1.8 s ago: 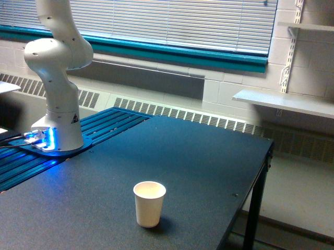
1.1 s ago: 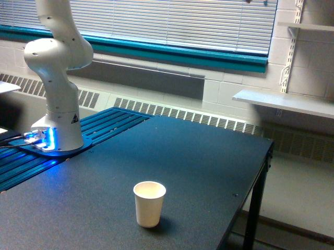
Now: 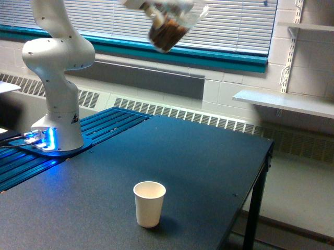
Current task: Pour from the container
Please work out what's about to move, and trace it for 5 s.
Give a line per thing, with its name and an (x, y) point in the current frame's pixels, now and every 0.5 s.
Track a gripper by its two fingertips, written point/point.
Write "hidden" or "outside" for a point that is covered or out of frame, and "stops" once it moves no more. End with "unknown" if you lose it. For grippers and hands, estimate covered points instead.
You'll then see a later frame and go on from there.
clear plastic cup: (177, 24) (148, 56) (134, 76) (132, 89) (129, 103) (128, 116) (128, 125) (129, 135) (130, 142) (132, 148) (132, 151)
brown almonds: (168, 35) (139, 66) (124, 86) (122, 98) (121, 110) (120, 121) (121, 128) (121, 136) (122, 142) (124, 147) (125, 151)
gripper: (170, 27)/(173, 27) (143, 59)/(145, 60) (129, 80)/(132, 80) (124, 98)/(126, 98) (123, 110)/(125, 110) (123, 119)/(126, 119) (123, 128)/(125, 129) (124, 135)/(127, 135) (124, 141)/(127, 142) (126, 145)/(129, 146) (128, 148)/(130, 149)

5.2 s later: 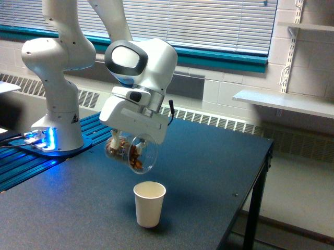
brown almonds: (125, 152) (123, 155) (125, 157) (129, 158) (130, 157) (130, 156) (128, 157) (131, 158) (130, 158) (132, 162) (135, 168)

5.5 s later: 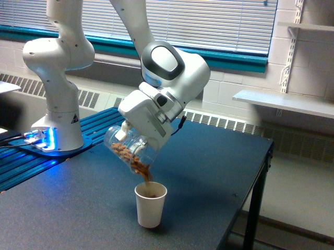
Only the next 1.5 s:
brown almonds: (139, 174) (147, 193) (150, 203) (151, 205)

